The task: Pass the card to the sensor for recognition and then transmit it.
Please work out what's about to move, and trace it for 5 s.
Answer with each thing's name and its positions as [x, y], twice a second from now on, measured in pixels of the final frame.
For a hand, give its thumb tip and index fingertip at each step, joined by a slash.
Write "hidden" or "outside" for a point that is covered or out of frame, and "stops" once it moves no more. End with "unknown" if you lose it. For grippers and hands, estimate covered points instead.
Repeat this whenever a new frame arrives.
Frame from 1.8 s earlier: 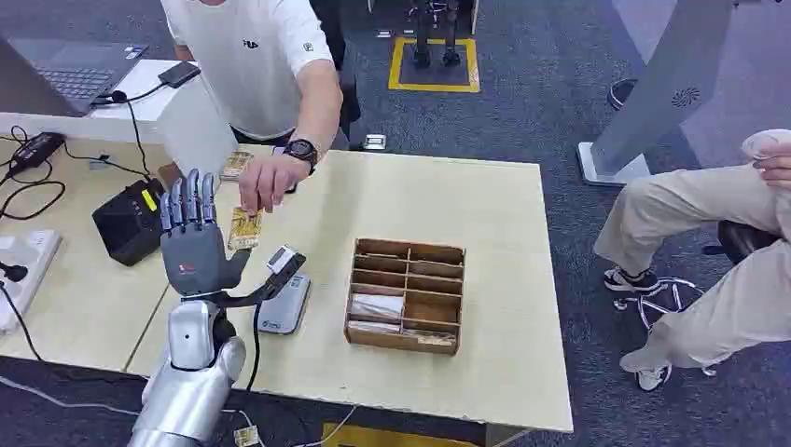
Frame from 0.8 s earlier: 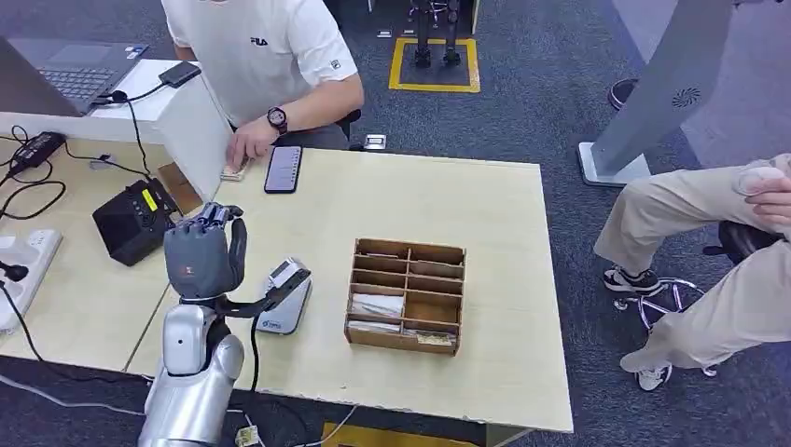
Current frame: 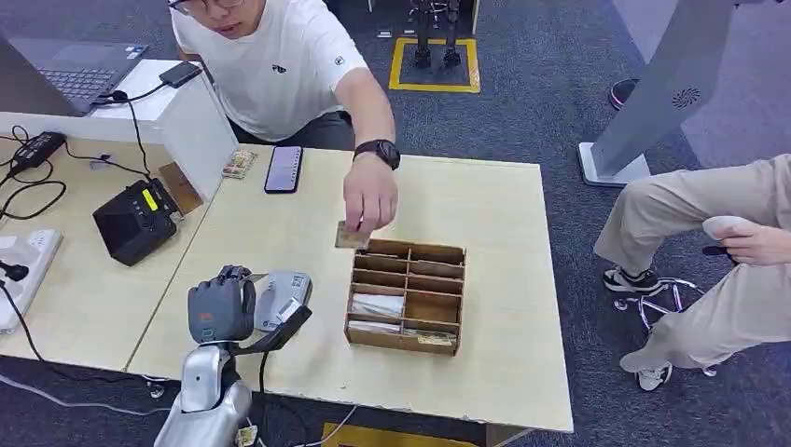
gold card: [250, 280] hidden hidden hidden hidden [274, 291] [281, 296] [288, 298] [284, 271] [275, 233] [271, 212]
beige patterned card: [352, 236] [360, 273] [367, 311] [372, 333] stops
grey card reader: [282, 301] [293, 305] [304, 308] [306, 304] [293, 294] [284, 295] stops
white handheld controller: [732, 231] [731, 229] [730, 226] [735, 218] [741, 208] [734, 212] [726, 223] [742, 195] [750, 149] [732, 124] [721, 111]
robot hand: [250, 283]/[245, 272] [258, 291]/[253, 281] [267, 299]/[262, 290] [269, 302]/[264, 293] [267, 298]/[263, 287] [274, 296]/[269, 285] [283, 302]/[279, 291] [291, 306]/[287, 293] [284, 278]/[275, 267] [270, 238]/[257, 228] [262, 217]/[253, 207]
human hand on the left: [350, 223]/[352, 232] [332, 242]/[337, 257] [314, 261]/[322, 282] [299, 268]/[305, 292] [289, 263]/[297, 279] [278, 246]/[292, 260] [278, 233]/[284, 253] [290, 223]/[294, 239] [293, 196]/[300, 213] [273, 176]/[290, 196] [286, 189]/[287, 203]
human hand on the right: [719, 232]/[721, 243] [721, 227]/[715, 238] [722, 223]/[710, 232] [728, 214]/[713, 222] [736, 205]/[721, 213] [729, 209]/[713, 216] [719, 219]/[705, 227] [741, 190]/[723, 198] [757, 141]/[728, 150] [742, 112]/[709, 124] [729, 99]/[698, 113]

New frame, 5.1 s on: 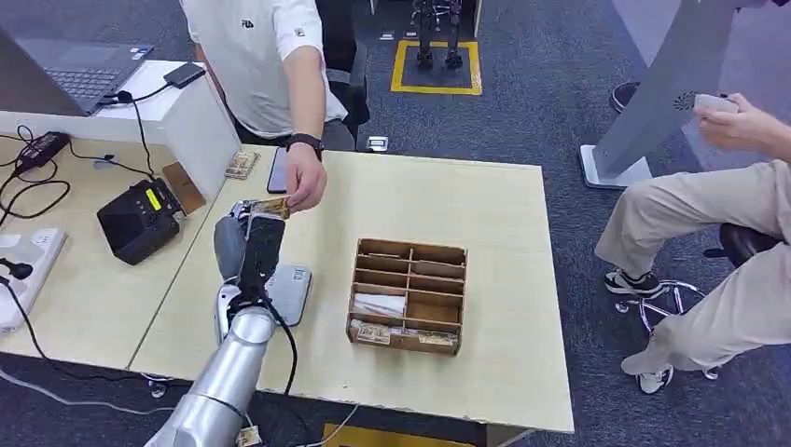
gold card: [271, 209] [293, 195] [274, 176] [262, 165] stops
white handheld controller: [719, 109] [750, 94] hidden hidden hidden hidden hidden hidden hidden hidden [787, 147]
robot hand: [261, 214]/[252, 204] [268, 207]/[262, 184] [281, 225]/[229, 179] [300, 256]/[234, 195] [327, 306]/[297, 241] [354, 355]/[360, 287] [363, 372]/[387, 306] [363, 369]/[391, 308] [367, 367]/[395, 311] [374, 365]/[400, 310] [380, 364]/[404, 308]
human hand on the left: [290, 193]/[288, 205] [304, 179]/[305, 188] [278, 141]/[276, 149] [272, 126]/[270, 135] [297, 146]/[298, 157] [321, 165]/[327, 180] [334, 175]/[340, 188] stops
human hand on the right: [728, 96]/[697, 111] [765, 84]/[723, 91] outside outside outside outside outside outside outside [789, 147]/[785, 158] [786, 145]/[778, 154]

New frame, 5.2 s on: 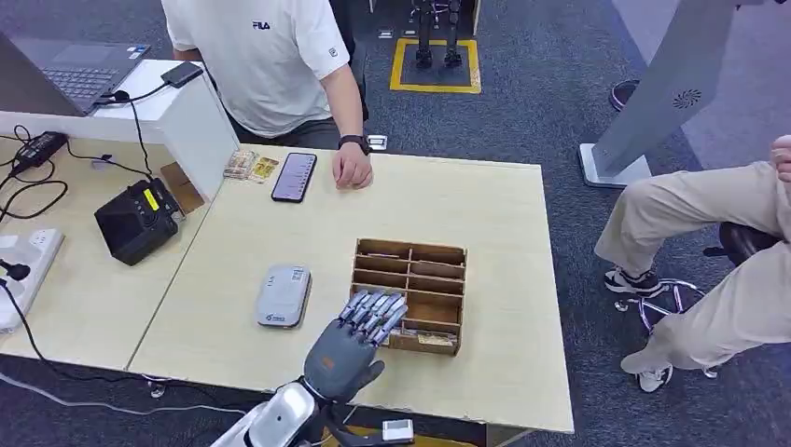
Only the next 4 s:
beige patterned card: [372, 333] [372, 333] [372, 333] hidden hidden hidden [336, 294] [313, 256] [290, 216]
white handheld controller: [787, 147] [780, 149] [775, 150] [774, 156] [778, 149] [784, 132] [787, 108] [753, 94] [726, 89]
robot hand: [382, 364]/[405, 307] [383, 355]/[404, 298] [378, 348]/[397, 289] [377, 343]/[388, 310] [384, 342]/[389, 328] [397, 346]/[396, 333] [348, 305]/[349, 293] [309, 255]/[305, 242] [286, 217]/[279, 202]
human hand on the left: [337, 179]/[341, 188] [337, 179]/[341, 188] [337, 179]/[340, 188] [335, 179]/[340, 187] [335, 178]/[339, 186] [334, 177]/[339, 185] [337, 174]/[341, 182] [308, 173]/[317, 187] [295, 186]/[300, 202]
human hand on the right: [784, 143]/[774, 152] [775, 145]/[761, 156] [773, 146]/[755, 156] [771, 150]/[753, 160] [774, 146]/[758, 155] [782, 133]/[766, 142] [786, 110]/[772, 119] [762, 89]/[733, 99] [740, 76]/[703, 91]

